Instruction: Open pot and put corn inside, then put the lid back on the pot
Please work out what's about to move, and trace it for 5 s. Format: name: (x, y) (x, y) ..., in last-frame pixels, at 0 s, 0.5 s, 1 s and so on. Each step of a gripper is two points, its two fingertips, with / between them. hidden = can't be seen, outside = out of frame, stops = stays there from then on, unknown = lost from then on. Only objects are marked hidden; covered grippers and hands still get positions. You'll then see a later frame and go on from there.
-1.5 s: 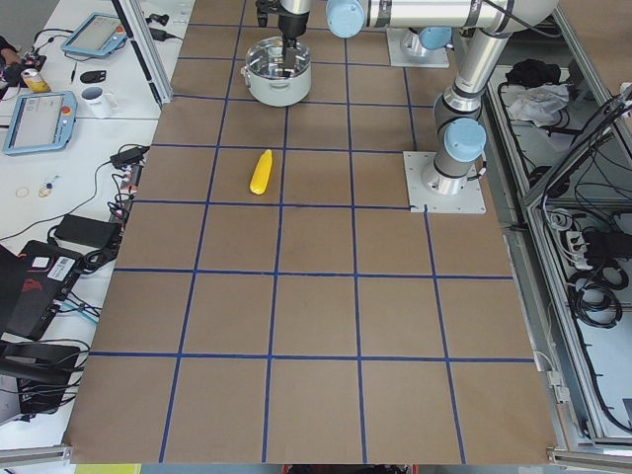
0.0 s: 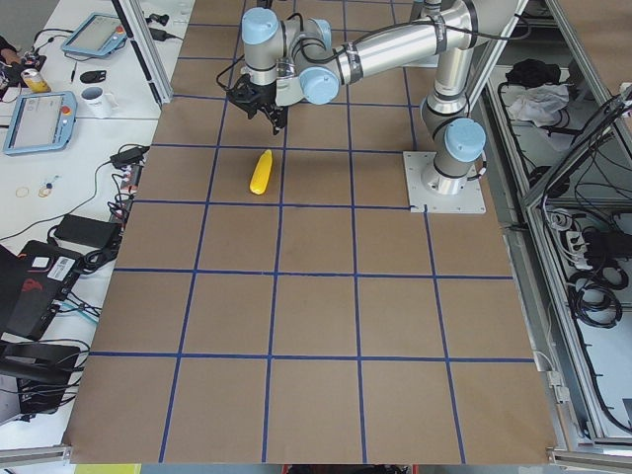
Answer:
yellow corn cob: (262, 172) (262, 172) (262, 172) (262, 172) (260, 172) (257, 172) (252, 158) (249, 138) (257, 102) (264, 67) (268, 55)
glass pot lid: (278, 57) (278, 57) (278, 57) (278, 57) (277, 57) (277, 56) (275, 35) (275, 17) hidden hidden hidden
robot's left gripper: (275, 134)/(252, 119) (274, 152)/(250, 143) (272, 166)/(249, 159) (269, 171)/(245, 166) (270, 176)/(247, 170) (265, 176)/(253, 174) (258, 165)/(246, 163) (253, 141)/(244, 139) (252, 96)/(243, 92) (266, 63)/(258, 58) (278, 53)/(270, 49)
robot's right gripper: (263, 30)/(268, 19) (267, 49)/(274, 37) (270, 52)/(277, 39) (272, 54)/(278, 42) (275, 56)/(279, 47) (275, 54)/(277, 47) (272, 41)/(274, 34) (276, 4)/outside outside outside outside

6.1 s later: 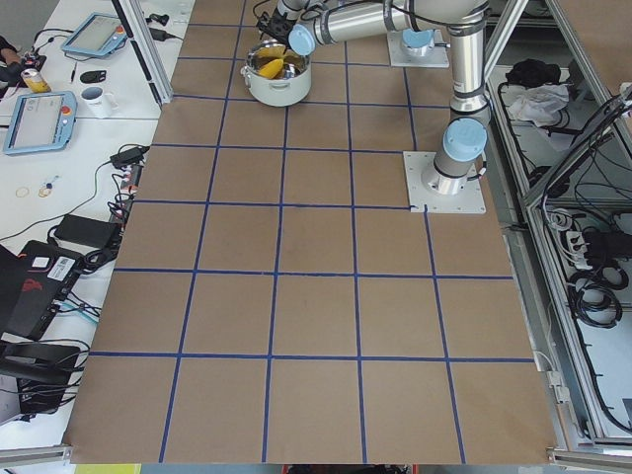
robot's left gripper: (282, 54)/(261, 42) (276, 53)/(259, 34) (261, 74)/(248, 52) (258, 90)/(248, 68) (272, 91)/(266, 70) (283, 88)/(280, 68) (290, 85)/(287, 66) stops
robot's right gripper: outside outside outside (271, 21)/(272, 14) (270, 42)/(272, 35) (274, 48)/(275, 41) (274, 50)/(276, 43) (275, 52)/(277, 45) stops

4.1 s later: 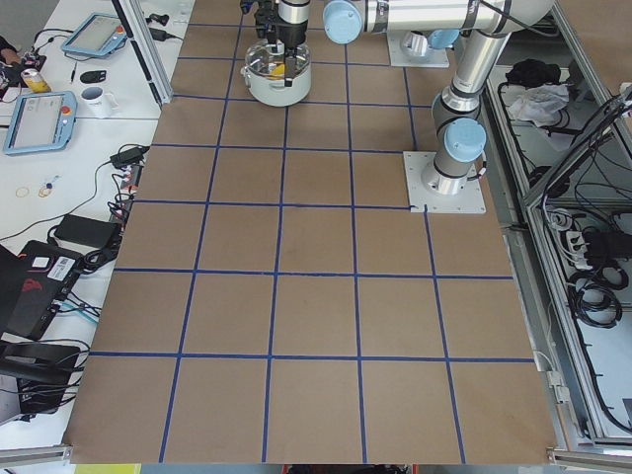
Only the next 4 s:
robot's right gripper: (276, 54)/(277, 47) (276, 54)/(278, 47) (276, 55)/(278, 47) (273, 53)/(277, 41) (272, 19)/(274, 7) outside outside outside outside

